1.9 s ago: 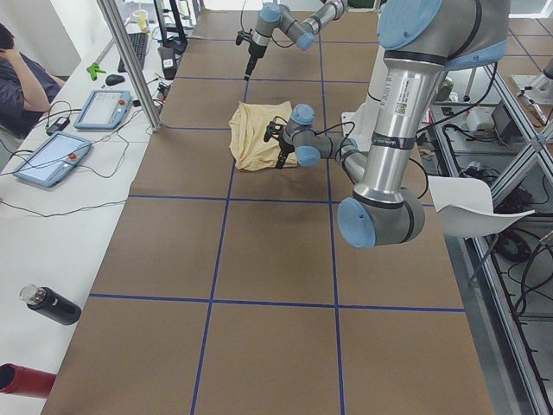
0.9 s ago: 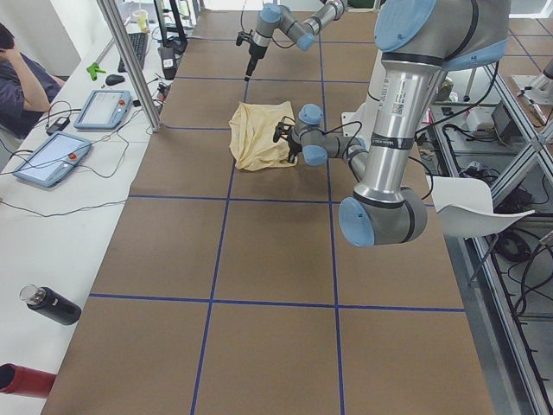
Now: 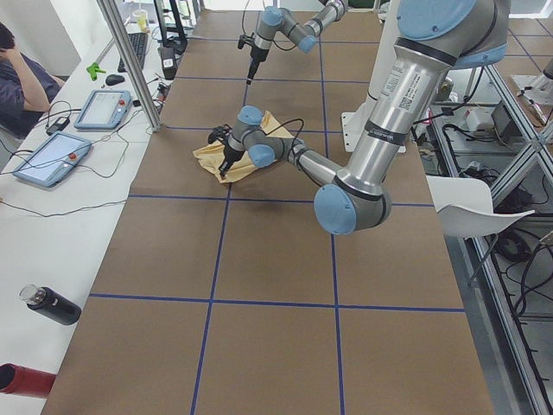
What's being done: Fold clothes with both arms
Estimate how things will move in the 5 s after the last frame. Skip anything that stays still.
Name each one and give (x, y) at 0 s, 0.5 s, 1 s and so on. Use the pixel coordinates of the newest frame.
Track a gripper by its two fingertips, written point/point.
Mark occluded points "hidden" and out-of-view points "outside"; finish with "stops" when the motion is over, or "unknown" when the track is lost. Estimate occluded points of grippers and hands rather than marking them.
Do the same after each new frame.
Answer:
pale yellow garment: (243, 152) (237, 154) (231, 156) (228, 157) (228, 157) (228, 157) (228, 157) (236, 150) (247, 141) (253, 135) (256, 133)
robot's left gripper: (223, 175)/(224, 175) (178, 166)/(179, 166) (176, 169)/(187, 162) (179, 169)/(195, 159) stops
robot's right gripper: (248, 85)/(251, 76) (249, 85)/(252, 77) (246, 95)/(252, 87) (240, 118)/(249, 110) (244, 127)/(249, 122) (246, 129)/(250, 125) (247, 132)/(250, 129) (250, 132)/(251, 130) (261, 116)/(261, 116) (277, 109)/(278, 108) (267, 115)/(272, 105)

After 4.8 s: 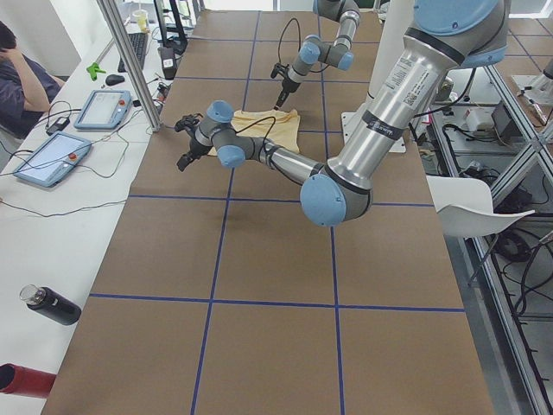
robot's right gripper: (273, 110)/(276, 104) (266, 121)/(271, 109) (268, 123)/(272, 109) (264, 126)/(267, 112) (262, 125)/(263, 114) (261, 122)/(261, 116) (260, 117)/(260, 112) stops

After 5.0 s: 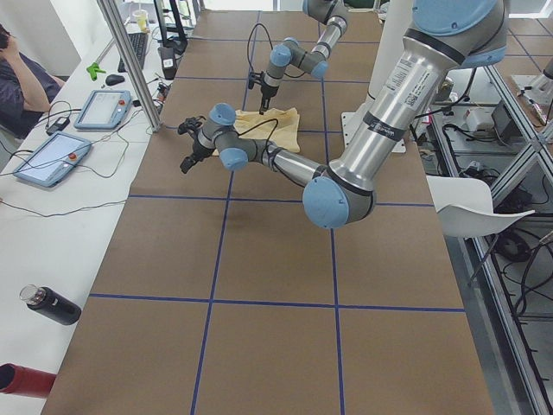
robot's left gripper: (184, 172)/(199, 161) (184, 172)/(199, 161) (184, 172)/(199, 161) (184, 172)/(199, 161) (184, 172)/(199, 161) (184, 172)/(199, 161) (184, 171)/(199, 160) (184, 171)/(199, 160) (191, 165)/(205, 153) (238, 156)/(247, 140) (280, 156)/(284, 139)
robot's right gripper: (261, 115)/(261, 112) (261, 114)/(261, 113) (261, 115)/(261, 113) (261, 115)/(261, 113) (261, 116)/(261, 114) (260, 116)/(260, 115) (261, 111)/(261, 111) (264, 105)/(264, 104) (259, 102)/(261, 92) (270, 85)/(272, 75) (277, 79)/(279, 71)

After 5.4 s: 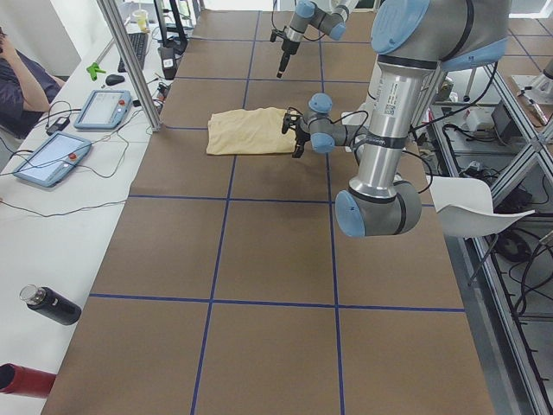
robot's left gripper: (293, 157)/(296, 141) (295, 154)/(297, 144) (296, 152)/(297, 145) (295, 149)/(295, 149) stops
robot's right gripper: (278, 78)/(280, 71) (278, 79)/(280, 71) (279, 80)/(280, 72) (280, 84)/(282, 76) (284, 99)/(290, 92) (281, 113)/(289, 106) (276, 112)/(280, 103) (271, 116)/(276, 107) (270, 117)/(273, 110) (271, 113)/(271, 113) (271, 112)/(271, 112)

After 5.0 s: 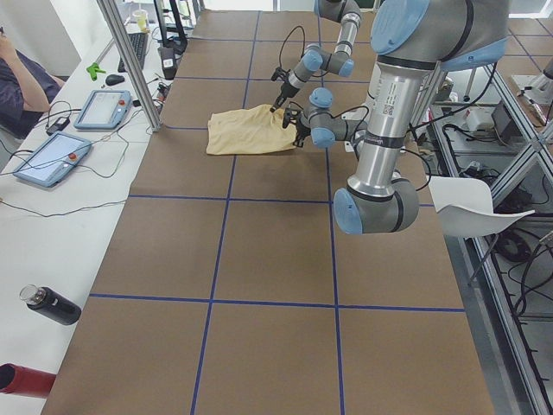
pale yellow garment: (253, 131) (266, 127) (279, 123) (275, 124) (267, 126) (261, 127) (258, 128) (256, 128) stops
robot's left gripper: (295, 145)/(295, 144) (307, 129)/(307, 129) (322, 120)/(322, 119) (293, 118)/(293, 117) (262, 115)/(262, 115) (240, 129)/(240, 128) (222, 137)/(228, 130) (211, 145)/(225, 134) stops
robot's right gripper: (271, 112)/(272, 111) (293, 106)/(293, 105) (302, 100)/(302, 99) (283, 99)/(283, 99) (266, 92)/(266, 92) (252, 100)/(253, 100) (241, 97)/(247, 91) (255, 110)/(263, 101) (265, 122)/(273, 113) (258, 118)/(261, 114) (226, 105)/(226, 105)

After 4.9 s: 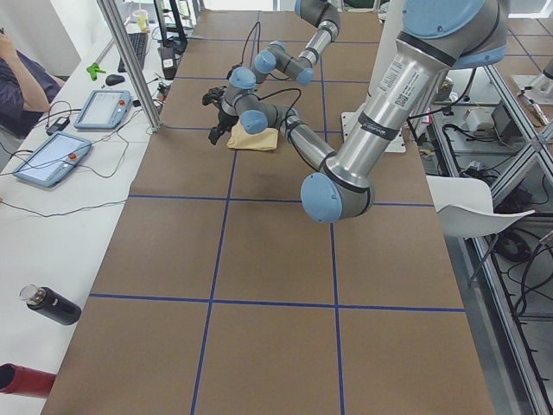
robot's left gripper: (213, 143)/(227, 132) (214, 144)/(228, 132) (217, 146)/(231, 134) (229, 157)/(244, 145) (221, 176)/(241, 166) (217, 206)/(238, 192) (223, 246)/(239, 225) (240, 259)/(254, 235) (242, 262)/(254, 237) (262, 302)/(272, 272) (269, 316)/(278, 284)
robot's right gripper: (235, 108)/(235, 108) (209, 99)/(215, 94) (216, 96)/(225, 87) (247, 63)/(250, 54) (269, 23)/(268, 14) (287, 2)/outside (293, 0)/outside (293, 10)/(293, 2) stops

